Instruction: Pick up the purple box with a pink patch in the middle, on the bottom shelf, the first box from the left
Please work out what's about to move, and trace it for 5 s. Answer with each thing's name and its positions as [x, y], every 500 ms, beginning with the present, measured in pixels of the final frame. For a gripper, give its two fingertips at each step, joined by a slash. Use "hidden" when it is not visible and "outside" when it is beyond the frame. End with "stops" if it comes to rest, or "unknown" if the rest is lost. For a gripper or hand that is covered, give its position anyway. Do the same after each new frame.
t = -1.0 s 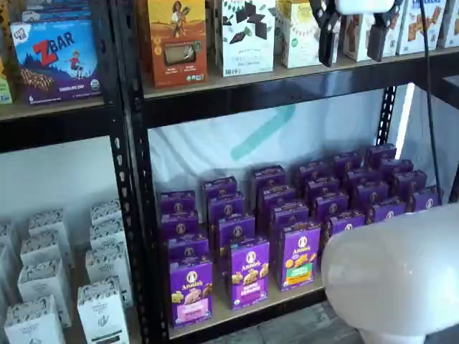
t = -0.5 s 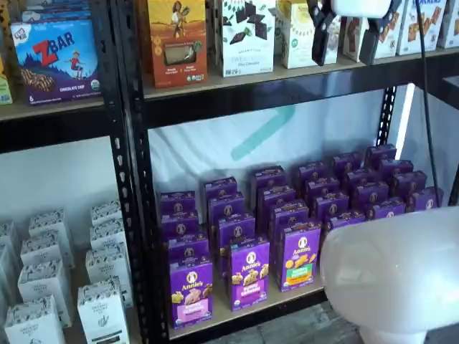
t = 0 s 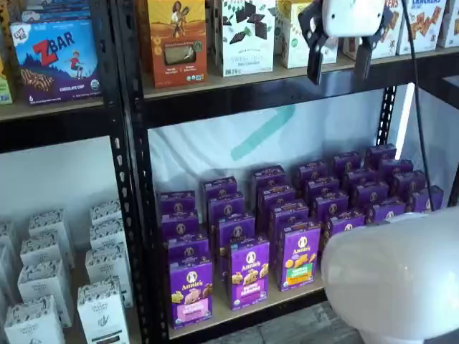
robot gripper: [314, 84]/[361, 80] [308, 111]/[352, 103] [301, 138]/[344, 129] [298, 157]/[340, 147] [289, 174]/[329, 168] [276, 188]/[314, 183] [262, 201]/[298, 196] [248, 214]/[282, 209] [244, 228]/[278, 223] [240, 242]/[274, 236] [234, 249]/[268, 244]

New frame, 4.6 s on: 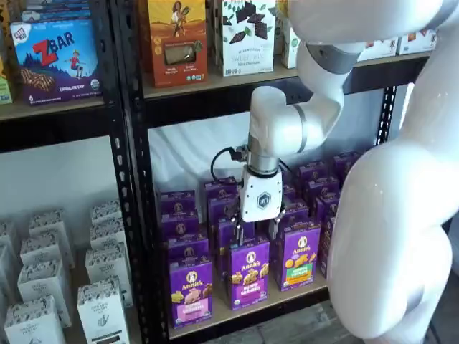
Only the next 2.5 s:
robot gripper: [240, 244]/[273, 239] [233, 251]/[266, 245] [226, 257]/[259, 252] [218, 256]/[250, 250] [213, 253]/[243, 247] [209, 253]/[238, 248]

